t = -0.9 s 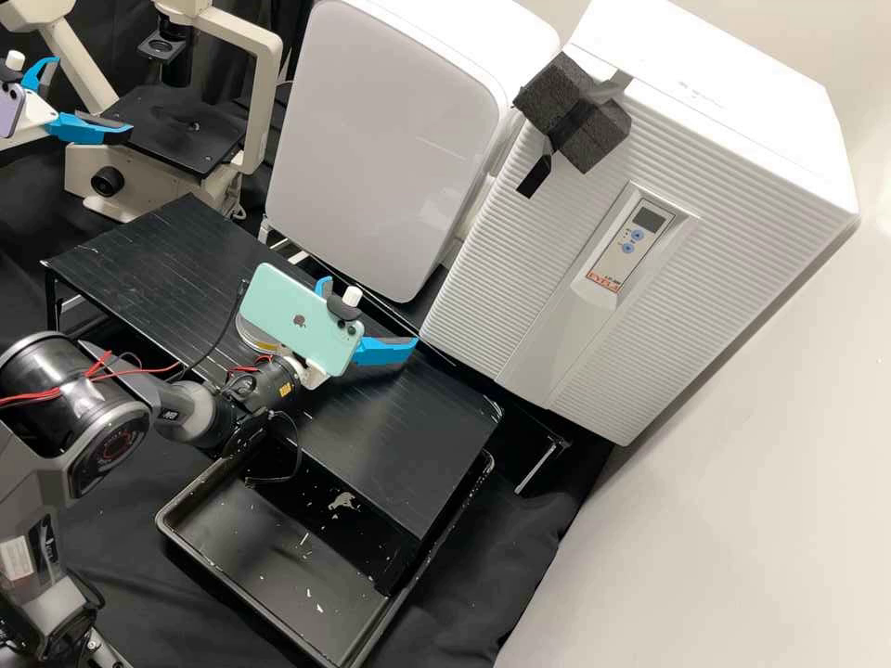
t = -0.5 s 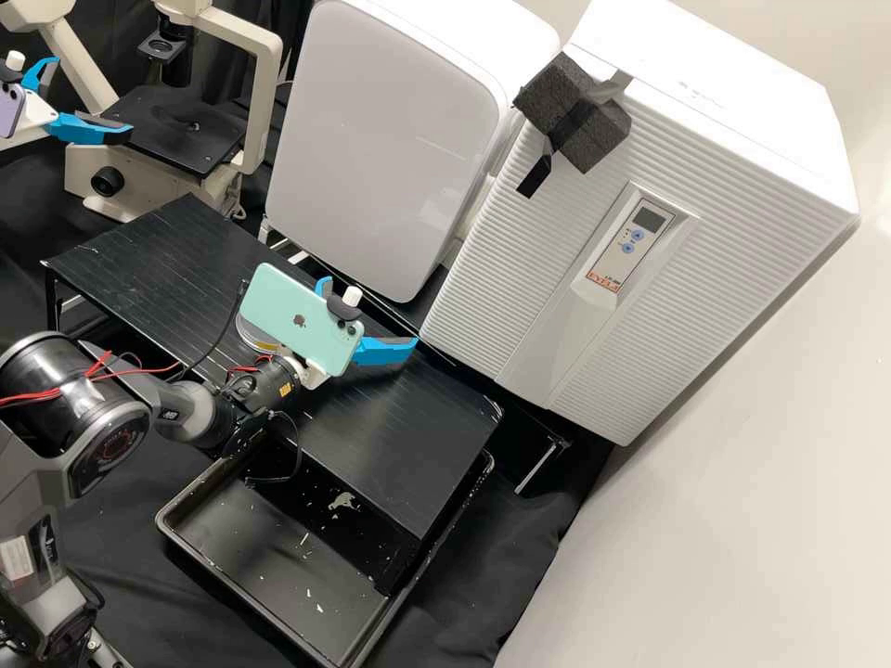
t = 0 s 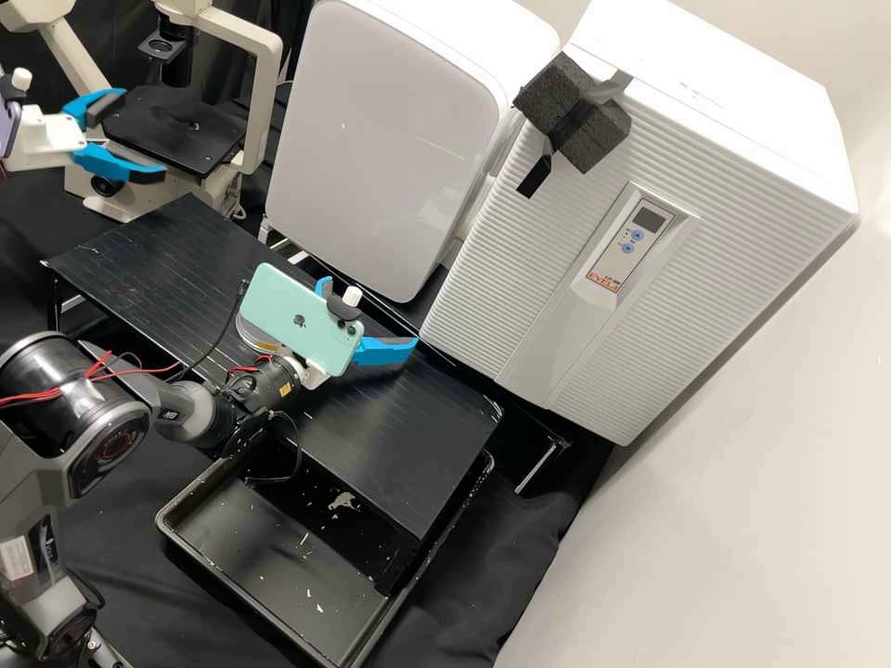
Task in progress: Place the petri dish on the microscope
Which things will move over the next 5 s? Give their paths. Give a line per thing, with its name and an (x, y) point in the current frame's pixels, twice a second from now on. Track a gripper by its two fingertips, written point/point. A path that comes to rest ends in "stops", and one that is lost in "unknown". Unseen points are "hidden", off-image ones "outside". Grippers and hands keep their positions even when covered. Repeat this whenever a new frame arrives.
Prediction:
left gripper: (125, 90)/(166, 171) (202, 131)/(195, 230) (227, 191)/(207, 279) (252, 250)/(220, 328) (260, 253)/(226, 331) (276, 273)/(238, 355) (285, 279)/(250, 354) (292, 284)/(259, 354) (293, 286)/(260, 357) (294, 287)/(260, 359) (292, 293)/(265, 355)

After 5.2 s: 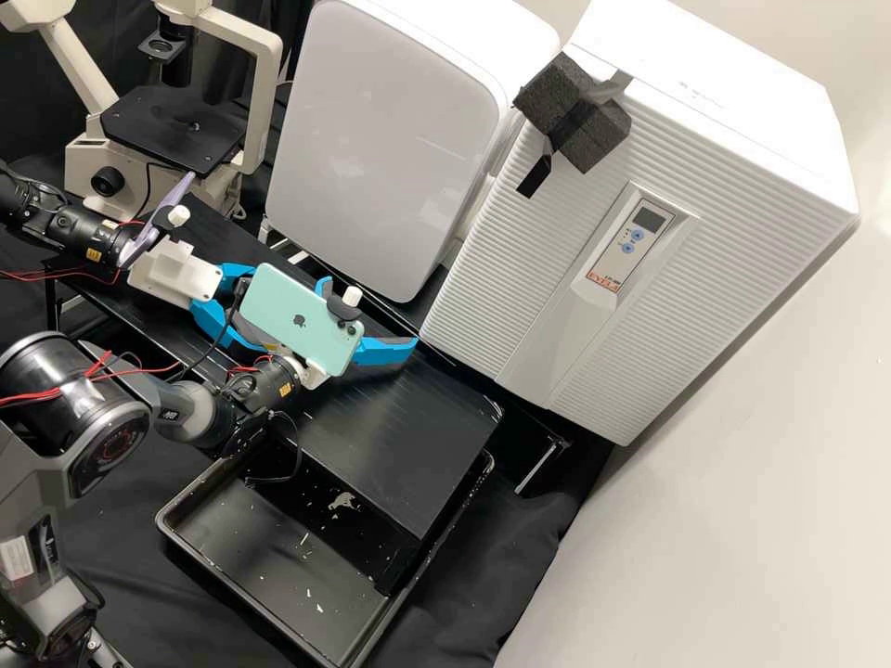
clear petri dish: (271, 322) (271, 320) (251, 282) (216, 223) (191, 177) (169, 141) (160, 129) (165, 117) (171, 111) stops
left gripper: (291, 298)/(267, 352) (288, 301)/(267, 349) (266, 257)/(243, 306) (224, 193)/(224, 239) (190, 146)/(207, 193) (161, 111)/(192, 159) (148, 99)/(185, 145) (151, 88)/(191, 133) (156, 83)/(198, 127) (156, 85)/(202, 132) (127, 81)/(184, 137)

